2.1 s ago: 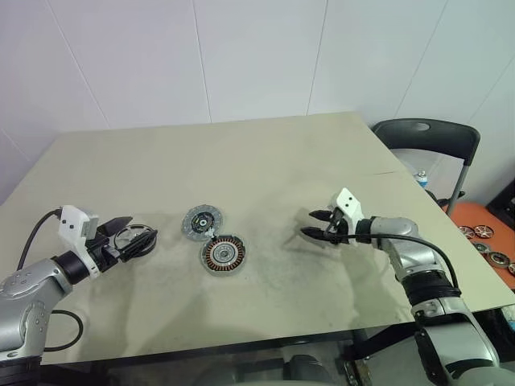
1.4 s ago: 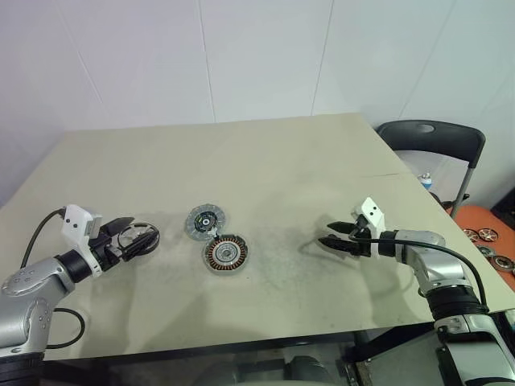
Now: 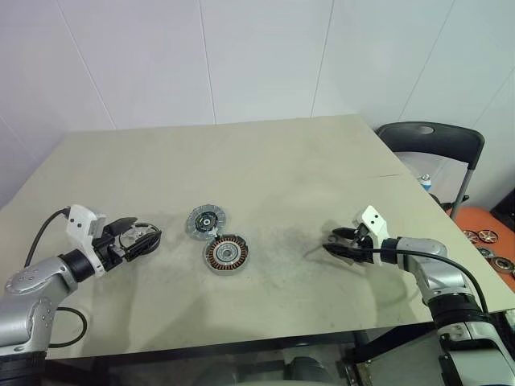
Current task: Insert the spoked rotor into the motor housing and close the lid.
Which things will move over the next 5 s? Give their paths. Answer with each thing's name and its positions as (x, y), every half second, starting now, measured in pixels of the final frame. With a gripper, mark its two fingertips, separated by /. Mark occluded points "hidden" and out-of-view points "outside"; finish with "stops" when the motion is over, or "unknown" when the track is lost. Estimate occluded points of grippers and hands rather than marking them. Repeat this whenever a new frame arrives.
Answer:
small metal gear: (332, 239) (331, 239) (328, 239) (326, 240) (326, 240) (325, 240) (323, 240) (311, 237) (267, 227) (240, 234) (222, 251)
spoked rotor: (139, 240) (139, 240) (137, 241) (136, 241) (136, 242) (135, 242) (135, 242) (133, 242) (129, 244) (126, 246) (123, 248)
motor housing with copper coils: (226, 254) (226, 254) (224, 255) (223, 255) (223, 255) (222, 256) (222, 256) (220, 256) (217, 257) (215, 259) (214, 259)
round gray motor lid: (206, 222) (206, 223) (203, 223) (202, 224) (202, 224) (201, 224) (201, 224) (200, 224) (196, 225) (194, 226) (192, 227)
left gripper: (138, 218)/(162, 232) (138, 221)/(163, 234) (138, 220)/(162, 233) (137, 221)/(161, 234) (137, 219)/(161, 232) (137, 216)/(162, 230) (137, 216)/(162, 230) (138, 215)/(163, 229) (141, 216)/(166, 230) (147, 218)/(171, 232) (155, 220)/(178, 236)
right gripper: (332, 232)/(322, 245) (336, 226)/(325, 240) (333, 227)/(322, 240) (331, 228)/(321, 240) (330, 229)/(320, 241) (328, 230)/(319, 242) (322, 235)/(318, 242) (310, 233)/(307, 239) (265, 223)/(262, 230) (239, 229)/(237, 236) (222, 246)/(221, 252)

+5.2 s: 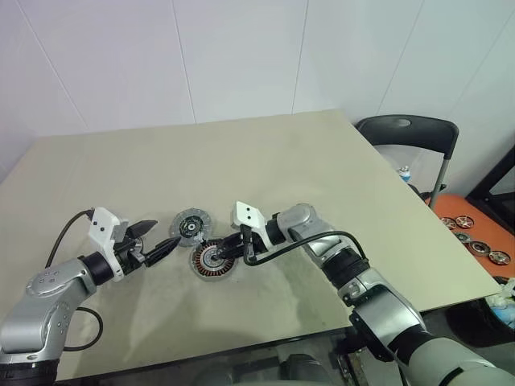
right gripper: (216, 253)/(215, 258) (209, 256)/(208, 262) (210, 254)/(209, 261) (210, 253)/(209, 260) (208, 253)/(208, 260) (209, 244)/(208, 255) (209, 236)/(208, 250) (208, 244)/(206, 249) (208, 250)/(208, 254) (205, 252)/(205, 256) (202, 250)/(202, 254)

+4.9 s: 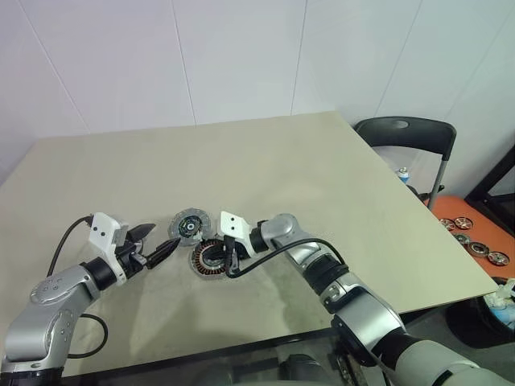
spoked rotor: (121, 249) (121, 249) (120, 249) (119, 249) (119, 249) (119, 249) (121, 248) (124, 247) (127, 242) (137, 233) (152, 226)
left gripper: (156, 224)/(180, 238) (156, 224)/(180, 238) (147, 225)/(173, 238) (124, 233)/(149, 243) (114, 239)/(140, 244) (105, 244)/(130, 245) (114, 248)/(135, 246) (129, 247)/(141, 245) (133, 243)/(139, 241) (142, 235)/(147, 232) (157, 229)/(161, 227)
right gripper: (203, 253)/(203, 257) (202, 243)/(202, 246) (205, 243)/(205, 246) (203, 240)/(203, 243) (203, 235)/(203, 238) (203, 231)/(203, 234) (205, 230)/(205, 233) (207, 229)/(207, 233) (208, 229)/(208, 232) (212, 227)/(212, 230) (224, 224)/(224, 228)

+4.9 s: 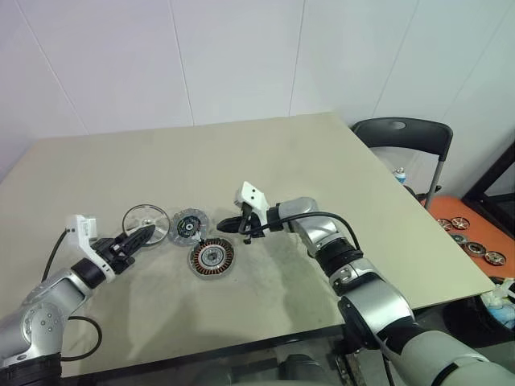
spoked rotor: (146, 225) (174, 232) (200, 247) (204, 246) (209, 247) (212, 249) (209, 250) (207, 251) (205, 251) (199, 255) (202, 259)
motor housing with copper coils: (212, 258) (212, 258) (213, 258) (213, 259) (212, 260) (212, 261) (211, 261) (210, 261) (207, 262) (201, 264) (204, 265)
round gray motor lid: (188, 227) (188, 227) (191, 226) (193, 225) (197, 224) (200, 224) (201, 223) (202, 223) (207, 224) (214, 225) (213, 226)
left gripper: (151, 228)/(155, 225) (179, 235)/(182, 233) (201, 253)/(205, 252) (206, 251)/(210, 249) (211, 252)/(214, 250) (214, 254)/(217, 252) (212, 255)/(215, 252) (210, 256)/(214, 253) (211, 256)/(215, 254) (210, 257)/(215, 255) (205, 252)/(212, 253)
right gripper: (216, 225)/(216, 228) (254, 221)/(255, 224) (249, 221)/(250, 224) (251, 222)/(251, 226) (251, 223)/(252, 226) (252, 224)/(253, 227) (252, 224)/(252, 227) stops

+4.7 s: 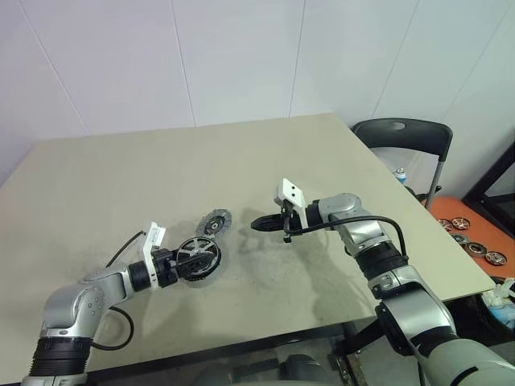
spoked rotor: (198, 257) (204, 260) (207, 262) (207, 264) stops
left gripper: (209, 257)/(214, 256) (203, 249)/(211, 251) (193, 247)/(205, 251) (176, 247)/(192, 254) (160, 244)/(177, 254) (159, 247)/(178, 256) (161, 249)/(180, 258) (162, 249)/(180, 258) (163, 249)/(181, 259) (166, 257)/(182, 276) (169, 266)/(183, 295)
right gripper: (250, 224)/(251, 228) (248, 227)/(248, 230) (242, 228)/(242, 231) (234, 233)/(234, 236) (218, 254)/(218, 257) (199, 260)/(200, 263) (200, 256)/(201, 259) (212, 250)/(213, 253) (224, 244)/(226, 246) (231, 251)/(233, 253) (230, 258)/(232, 261)

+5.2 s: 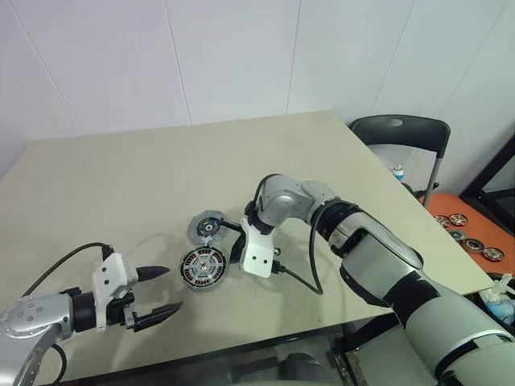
spoked rotor: (204, 266) (204, 266) (204, 266) (204, 266) (201, 266) (199, 267) (216, 243) (216, 255) (200, 259) stops
motor housing with copper coils: (204, 269) (204, 269) (204, 269) (204, 269) (201, 269) (196, 271) (215, 249) (216, 261) (200, 262) stops
round gray motor lid: (208, 228) (208, 228) (208, 228) (208, 228) (207, 228) (192, 229) (229, 224) hidden (244, 231) (243, 231) (234, 234)
left gripper: (171, 269)/(183, 302) (171, 269)/(185, 302) (171, 269)/(185, 300) (171, 269)/(186, 299) (171, 269)/(186, 299) (171, 266)/(187, 295) (176, 261)/(192, 289) (179, 259)/(195, 287) (178, 269)/(194, 296) (175, 263)/(192, 291) (169, 259)/(185, 285)
right gripper: (229, 261)/(232, 264) (224, 263)/(226, 265) (218, 263)/(221, 266) (214, 265)/(217, 267) (216, 270)/(220, 273) (216, 271)/(220, 274) (228, 253)/(233, 257) (226, 268)/(232, 269) (207, 274)/(213, 273) (213, 265)/(220, 265) (225, 252)/(233, 257)

